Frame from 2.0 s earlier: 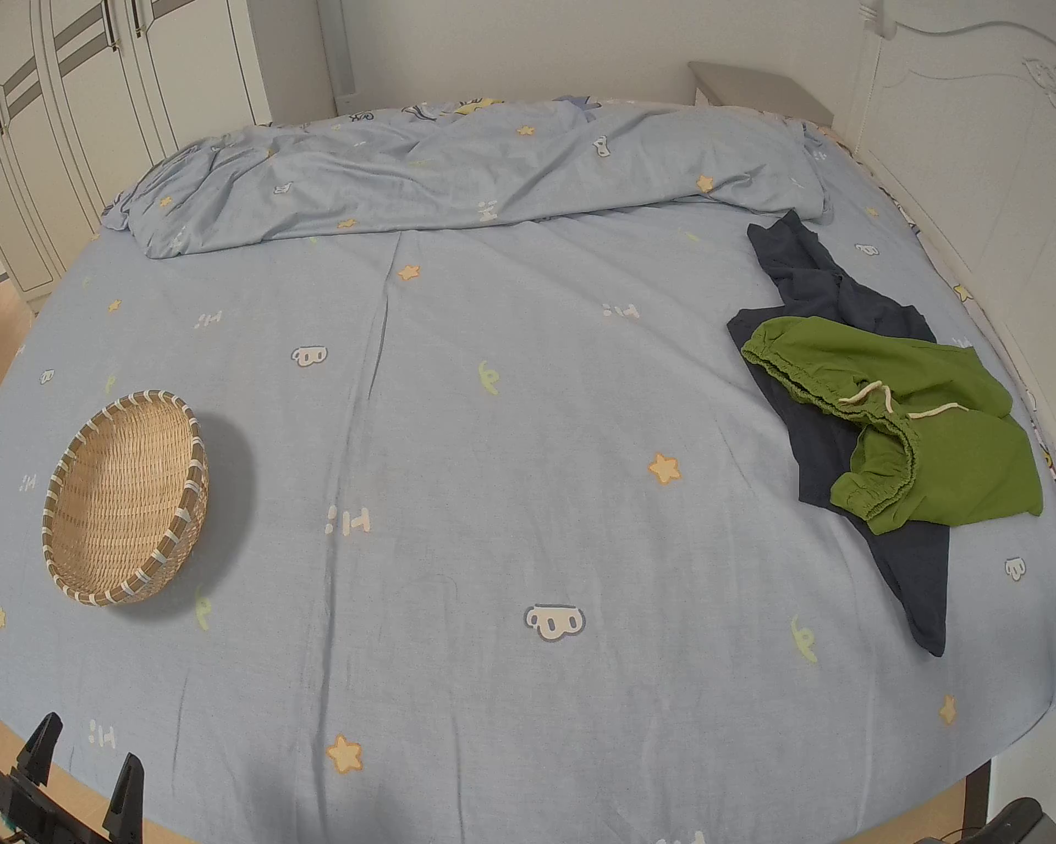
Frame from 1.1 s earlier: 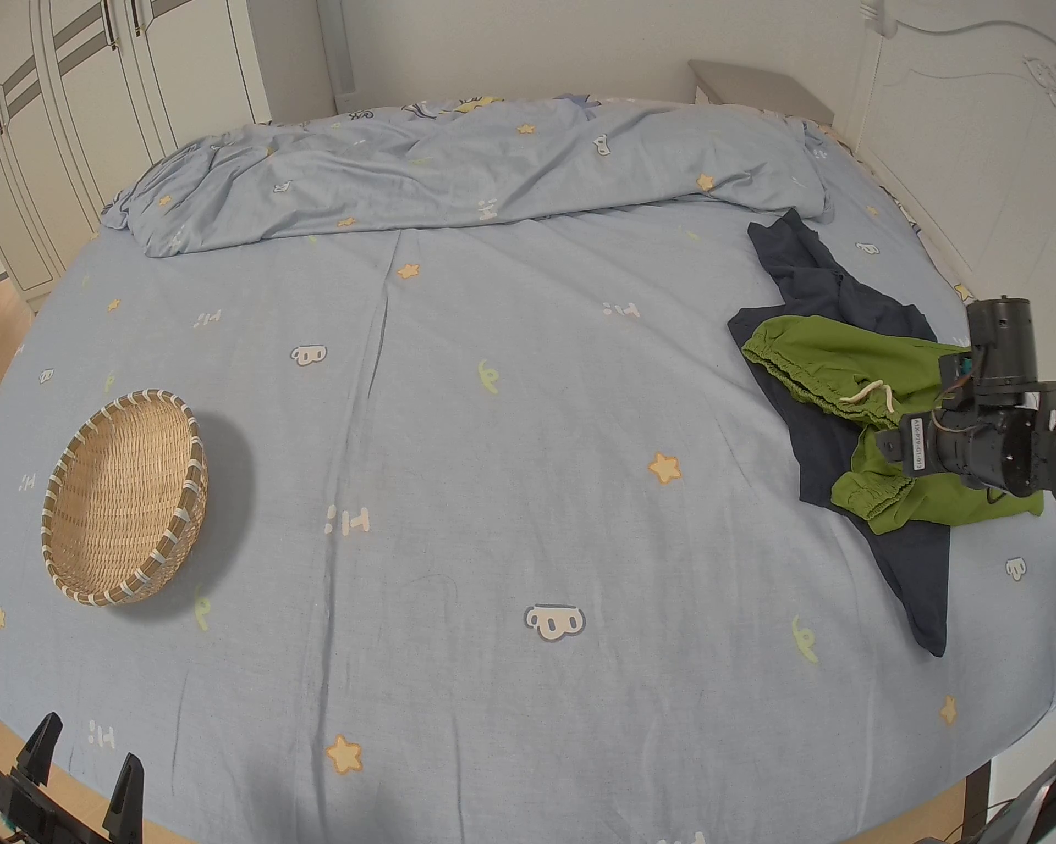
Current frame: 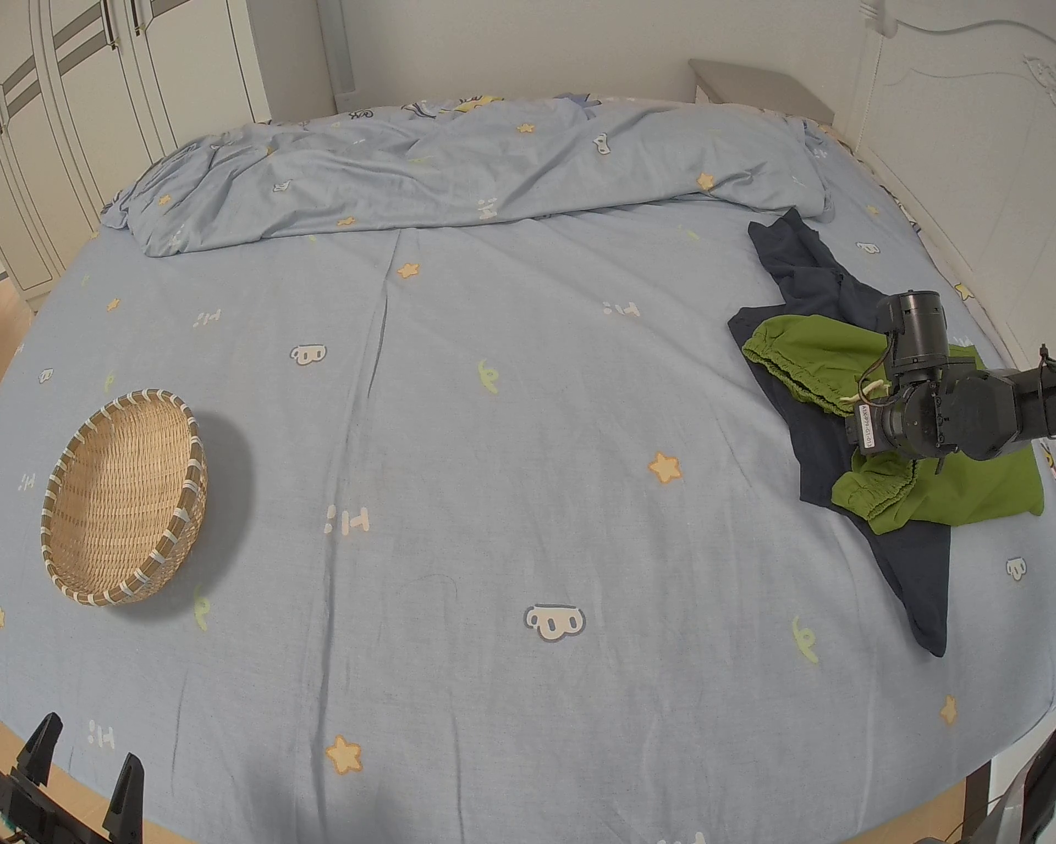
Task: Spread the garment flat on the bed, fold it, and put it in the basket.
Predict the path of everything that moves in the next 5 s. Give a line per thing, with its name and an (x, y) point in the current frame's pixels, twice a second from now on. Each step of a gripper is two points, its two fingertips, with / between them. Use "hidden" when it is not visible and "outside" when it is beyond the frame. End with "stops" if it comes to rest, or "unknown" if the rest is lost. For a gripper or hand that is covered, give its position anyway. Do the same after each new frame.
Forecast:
green drawstring shorts: (911, 420) (909, 420) (890, 417) (833, 432) (720, 486) (607, 590) stops
robot's left gripper: (50, 708)/(126, 752) (50, 708)/(126, 752) (50, 708)/(126, 752) (50, 708)/(126, 752) (50, 708)/(126, 752) (50, 708)/(126, 752) (51, 708)/(127, 752) outside/(62, 713) (104, 624)/(165, 720) (289, 727)/(348, 808) (345, 727)/(407, 802)
robot's right gripper: (850, 431)/(916, 415) (876, 420)/(884, 419) (858, 352)/(867, 352) (793, 303)/(804, 306) (549, 363)/(566, 369) (381, 559)/(398, 559) (383, 603)/(441, 599) (375, 657)/(493, 637) (338, 673)/(464, 650) (402, 590)/(556, 575) (704, 335)/(801, 396)

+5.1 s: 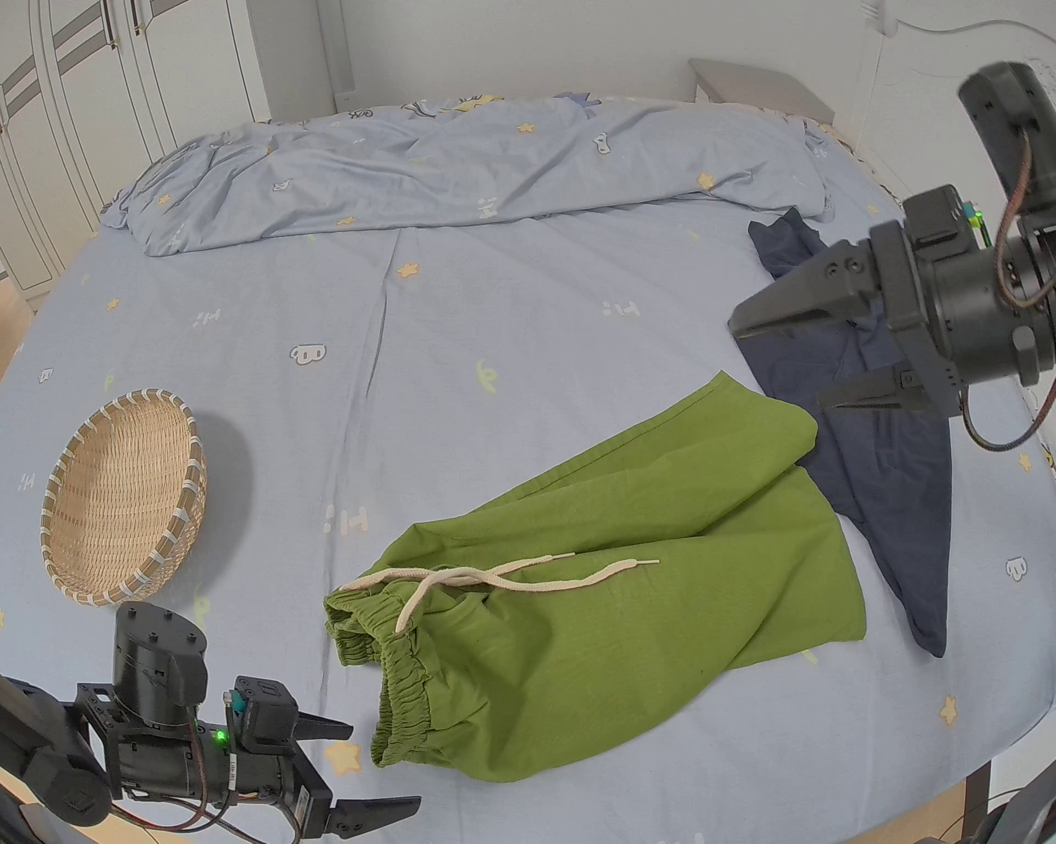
green drawstring shorts: (610, 585) (610, 585) (605, 585) (593, 585) (564, 584) (561, 580) (559, 579) (558, 579) (558, 579) (558, 581) (560, 593)
robot's left gripper: (350, 722)/(413, 795) (379, 693)/(446, 758) (410, 704)/(419, 710) (355, 701)/(362, 704) (296, 669)/(301, 670) (294, 660)/(299, 661) (293, 658)/(298, 659) (292, 657)/(297, 658) (287, 653)/(292, 654) (279, 652)/(284, 652) (260, 668)/(265, 668)
robot's right gripper: (731, 333)/(815, 399) (841, 414)/(874, 471) (827, 461)/(861, 504) (813, 474)/(854, 515) (805, 596)/(841, 609) (785, 645)/(813, 658) (769, 671)/(798, 683) (762, 671)/(784, 684) (782, 677)/(783, 678) (790, 674)/(792, 675) (811, 696)/(813, 697)

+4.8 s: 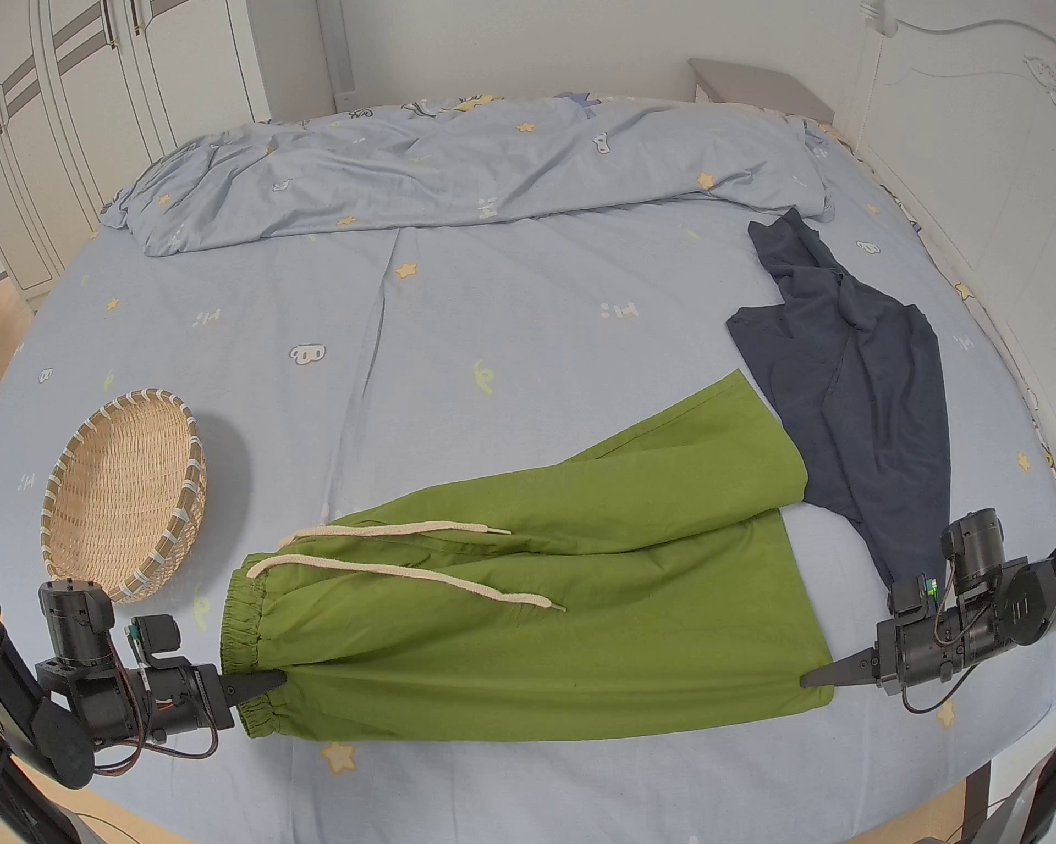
green drawstring shorts: (559, 585) (557, 608) (540, 638) (540, 640) (540, 641) (540, 641) (540, 641) (540, 641) (540, 642) (545, 643) (553, 644)
robot's left gripper: (267, 664)/(272, 664) (267, 691)/(272, 692) (240, 711)/(244, 713) (242, 716)/(248, 718) (214, 701)/(254, 718) (169, 641)/(201, 635) (194, 508)/(220, 464) (317, 515)/(368, 467) (356, 563)/(413, 521) (390, 619)/(455, 584) (430, 713)/(503, 699)
robot's right gripper: (802, 682)/(804, 683) (814, 732)/(816, 733) (800, 762)/(802, 762) (795, 769)/(798, 769) (778, 769)/(811, 761) (782, 741)/(815, 729) (783, 605)/(823, 596) (769, 568)/(817, 559) (769, 569)/(817, 559) (767, 573)/(815, 563) (764, 578)/(813, 567)

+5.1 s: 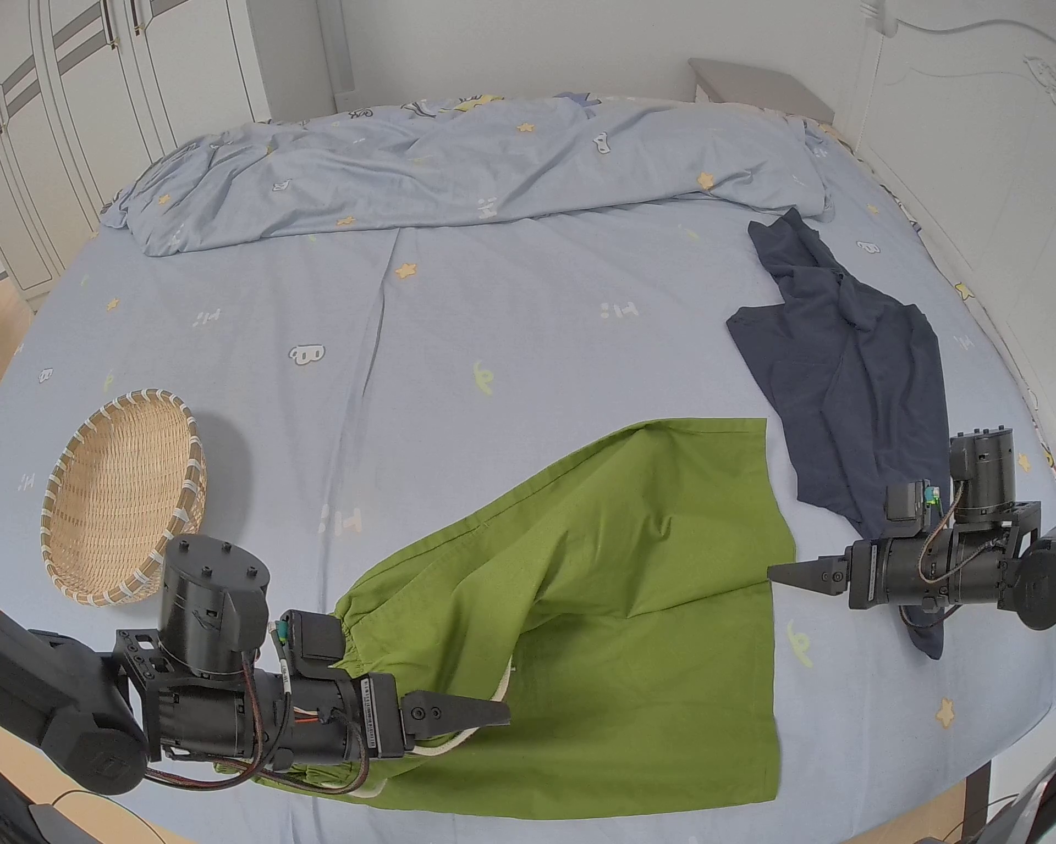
robot's left gripper: (430, 719)/(503, 704) (422, 719)/(487, 702) (318, 592)/(355, 532) (314, 627)/(359, 572) (351, 651)/(377, 627) (363, 632)/(366, 629) (341, 625)/(343, 622) (296, 651)/(337, 611) (315, 719)/(368, 683) (357, 806)/(422, 794) (308, 724)/(355, 687)

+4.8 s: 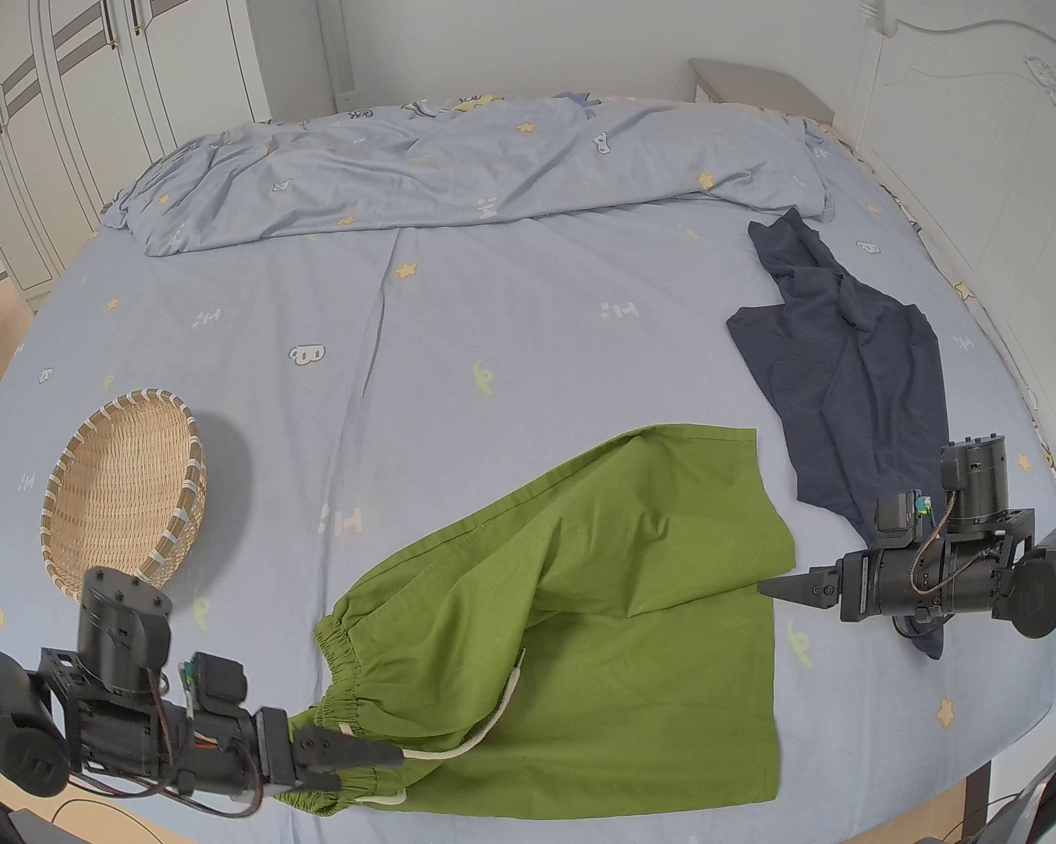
green drawstring shorts: (556, 648) (556, 648) (556, 648) (556, 648) (553, 646) (538, 634) (523, 621) (508, 608) stops
robot's left gripper: (340, 775)/(398, 752) (301, 669)/(343, 626) (319, 652)/(362, 614) (321, 642)/(363, 605) (336, 621)/(340, 617) (310, 503)/(314, 497) (258, 435)/(262, 430) (255, 438)/(259, 433) stops
robot's right gripper: (755, 592)/(804, 579) (752, 594)/(802, 580) (751, 595)/(800, 581) (751, 595)/(801, 581) (752, 595)/(801, 581) (761, 548)/(809, 540) (737, 399)/(785, 406) (697, 434)/(742, 439) (682, 435)/(726, 440) (678, 450)/(715, 456) (679, 452)/(702, 455)

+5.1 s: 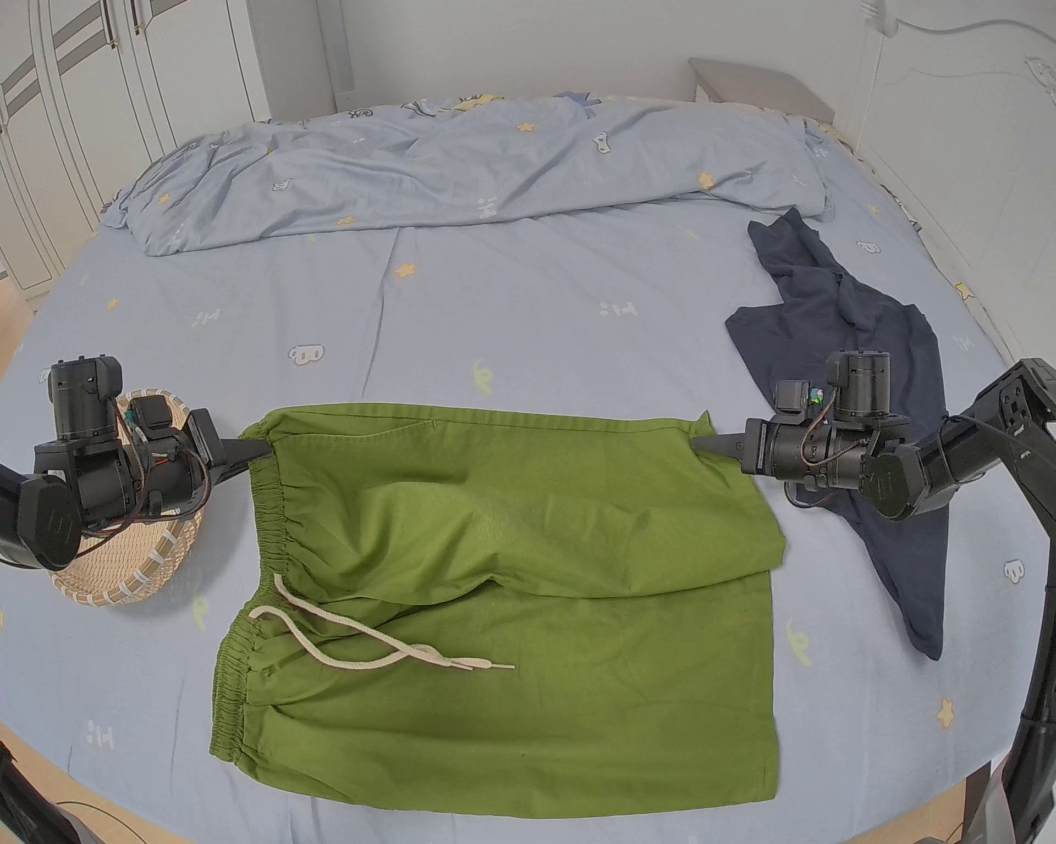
green drawstring shorts: (505, 605) (507, 602) (507, 576) (506, 560) (506, 560) (505, 566) (504, 572) stops
robot's left gripper: (258, 443)/(262, 438) (255, 439)/(259, 434) (241, 413)/(245, 409) (232, 416)/(235, 412) (231, 418)/(235, 414) (234, 417)/(239, 413) (236, 413)/(240, 409) (222, 425)/(269, 386) (214, 414)/(262, 368) (196, 539)/(235, 483) (196, 723)/(241, 706)
robot's right gripper: (689, 448)/(693, 448) (698, 417)/(700, 417) (704, 351)/(708, 352) (672, 311)/(676, 312) (674, 313)/(679, 314) (677, 332)/(681, 332) (656, 355)/(683, 356) (640, 351)/(702, 352) (681, 326)/(745, 340) (747, 474)/(801, 493) (789, 571)/(835, 582)

